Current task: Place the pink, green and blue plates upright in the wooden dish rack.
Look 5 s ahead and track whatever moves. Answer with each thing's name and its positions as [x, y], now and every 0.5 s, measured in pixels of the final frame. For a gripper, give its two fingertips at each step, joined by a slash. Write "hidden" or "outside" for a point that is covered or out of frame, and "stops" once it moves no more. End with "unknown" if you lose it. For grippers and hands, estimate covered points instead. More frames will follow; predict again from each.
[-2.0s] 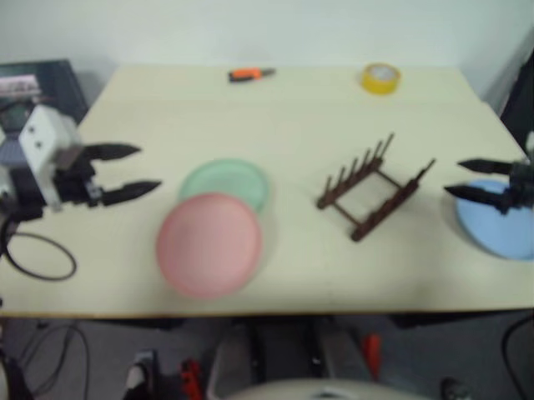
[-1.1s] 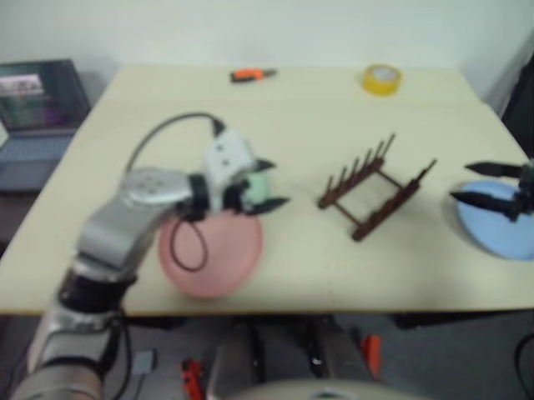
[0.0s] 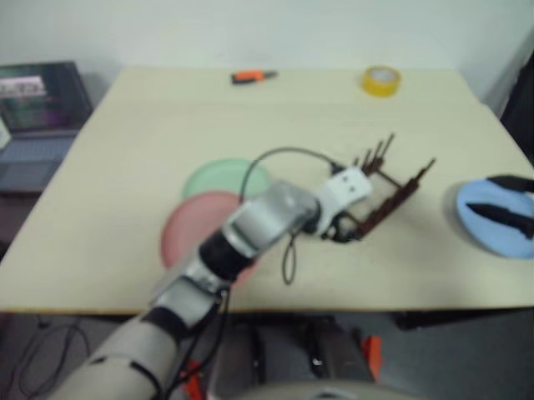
dark wooden dish rack: [372, 192] [372, 192] [375, 190] [373, 185] [373, 185] [383, 187] stops
pink plate: [213, 243] [213, 243] [213, 243] [212, 244] [208, 244] [203, 245] stops
left gripper: [347, 202]/[360, 234] [350, 212]/[360, 235] [351, 217]/[358, 228] [341, 209]/[346, 217] [332, 204]/[336, 212] [337, 201]/[340, 209] [341, 193]/[343, 210] [333, 176]/[333, 207] [333, 173]/[332, 202] [351, 190]/[351, 208] [365, 202]/[366, 212]
right gripper: [486, 178]/[465, 204] [486, 182]/[463, 208] [484, 184]/[461, 209] [480, 183]/[456, 209] [477, 184]/[454, 208] [481, 186]/[458, 209] [484, 185]/[460, 210] [474, 196]/[455, 216] [450, 210]/[440, 221] [426, 211]/[418, 218] [403, 210]/[399, 215]

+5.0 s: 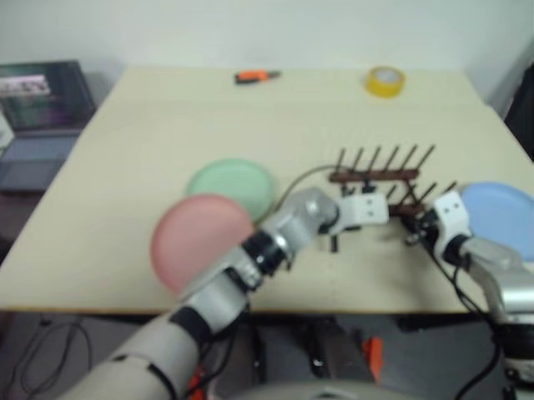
dark wooden dish rack: [385, 186] [374, 176] [370, 166] [369, 160] stops
pink plate: [201, 246] [201, 246] [201, 246] [201, 246] [200, 246] [198, 247] [197, 247] [199, 247] [200, 246] [199, 245] [201, 219]
left gripper: [365, 202]/[366, 212] [358, 191]/[360, 200] [349, 177]/[352, 187] [345, 173]/[348, 182] [340, 165]/[345, 177] [304, 141]/[316, 167] [247, 138]/[265, 169] [212, 176]/[226, 191] [178, 214]/[187, 214] [163, 221]/[167, 217] [161, 188]/[165, 185]
right gripper: [403, 210]/[399, 215] [396, 200]/[391, 205] [381, 190]/[376, 195] [377, 184]/[372, 189] [382, 181]/[371, 191] [389, 182]/[370, 204] [385, 183]/[368, 218] [379, 182]/[363, 217] [372, 180]/[357, 215] [370, 179]/[355, 215] [354, 178]/[340, 218]

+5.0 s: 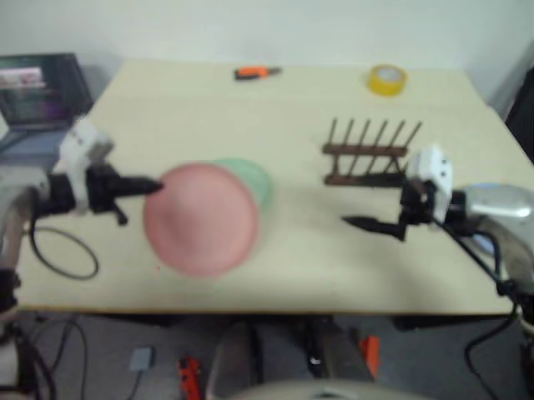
pink plate: [201, 219] [254, 97] [279, 100] [283, 106] [275, 107] [280, 103] [360, 66] [441, 29] [435, 56] [434, 79] [434, 91]
blue plate: [509, 223] [509, 223] [502, 218] [502, 218] [502, 218] [497, 215] [499, 217] stops
left gripper: [161, 188]/[165, 185] [203, 76]/[207, 72] [229, 87]/[234, 82] [234, 92]/[238, 88] [226, 94]/[230, 90] [182, 64]/[212, 78] [222, 95]/[245, 118] [262, 126]/[279, 157] [262, 134]/[279, 163] [260, 137]/[278, 165] [258, 140]/[275, 167]
right gripper: [354, 178]/[340, 218] [283, 126]/[270, 179] [279, 141]/[270, 185] [275, 156]/[274, 176] [270, 159]/[273, 166] [270, 152]/[274, 158] [364, 77]/[368, 79] [458, 2]/[461, 0] [451, 30]/[456, 29] [446, 60]/[451, 58] [445, 75]/[450, 74]

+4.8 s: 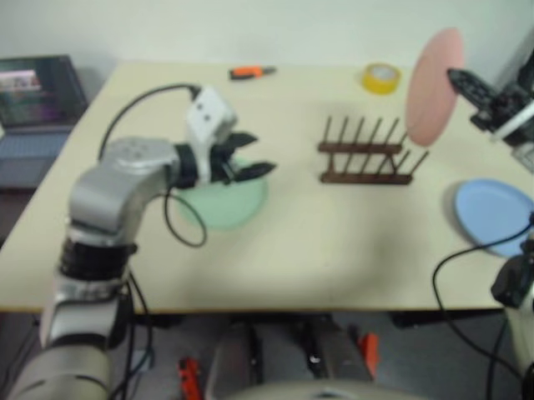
pink plate: [435, 88] [432, 96] [429, 105] [426, 117] [422, 131] [418, 129] [436, 134] [436, 134] [434, 134] [426, 132] [422, 131]
green plate: [222, 194] [222, 194] [222, 194] [222, 194] [222, 194] [219, 195] [231, 192] [231, 190] [228, 150] [232, 122] [236, 123]
blue plate: [501, 218] [501, 218] [501, 218] [501, 218] [501, 218] [498, 216] [513, 227] [513, 227] [511, 225] [505, 221] [501, 218]
left gripper: [259, 138]/[276, 166] [256, 142]/[274, 169] [254, 146]/[271, 173] [251, 146]/[268, 173] [249, 146]/[266, 173] [197, 124]/[219, 150] [182, 183]/[193, 178] [193, 178]/[200, 174] [189, 132]/[195, 128] [189, 101]/[195, 97] [191, 103]/[197, 99]
right gripper: [446, 72]/[451, 70] [443, 81]/[448, 79] [440, 91]/[445, 89] [437, 95]/[442, 94] [434, 99]/[441, 98] [497, 73]/[513, 67] [367, 146]/[352, 181] [346, 158]/[332, 190] [290, 152]/[278, 184] [255, 150]/[247, 181] [245, 162]/[244, 179]

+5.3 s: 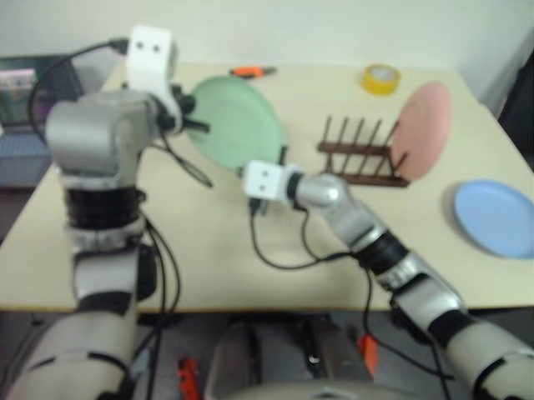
green plate: [235, 125] [241, 119] [289, 66] [350, 47] [393, 67] [394, 81] [392, 92] [388, 104] [382, 118] [380, 123] [380, 123]
left gripper: [190, 106]/[196, 102] [159, 61]/[186, 69] [160, 105]/[189, 128] [200, 156]/[220, 183] [233, 160]/[249, 189] [234, 165]/[250, 192] [230, 167]/[247, 193] [227, 167]/[244, 193] [224, 167]/[242, 193] [223, 167]/[239, 193] [228, 162]/[245, 190]
right gripper: [238, 170]/[240, 175] [242, 161]/[245, 161] [284, 85]/[290, 83] [344, 51]/[351, 50] [390, 72]/[396, 71] [391, 85]/[397, 84] [389, 96]/[395, 95] [386, 104]/[393, 104] [380, 109]/[387, 108] [374, 111]/[402, 109] [405, 104]/[430, 96]

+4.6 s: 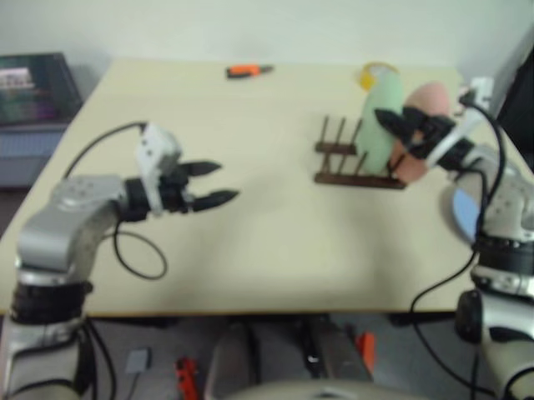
blue plate: [498, 218] [498, 218] [498, 218] [501, 220] [501, 220] [499, 218] [498, 217] [498, 217] [498, 217] [500, 215] [515, 194]
left gripper: [223, 167]/[240, 193] [230, 161]/[246, 189] [259, 153]/[272, 185] [292, 152]/[302, 187] [317, 158]/[323, 194] [339, 166]/[343, 202] [336, 172]/[339, 208] [329, 177]/[333, 212] [329, 177]/[333, 212] [327, 174]/[331, 210] [322, 163]/[328, 198]
right gripper: [374, 111]/[402, 108] [413, 102]/[437, 93] [459, 118]/[481, 111] [495, 139]/[514, 135] [493, 172]/[513, 165] [472, 216]/[496, 207] [461, 224]/[484, 215] [453, 225]/[476, 215] [450, 230]/[473, 220] [461, 228]/[474, 222] [493, 200]/[498, 198]

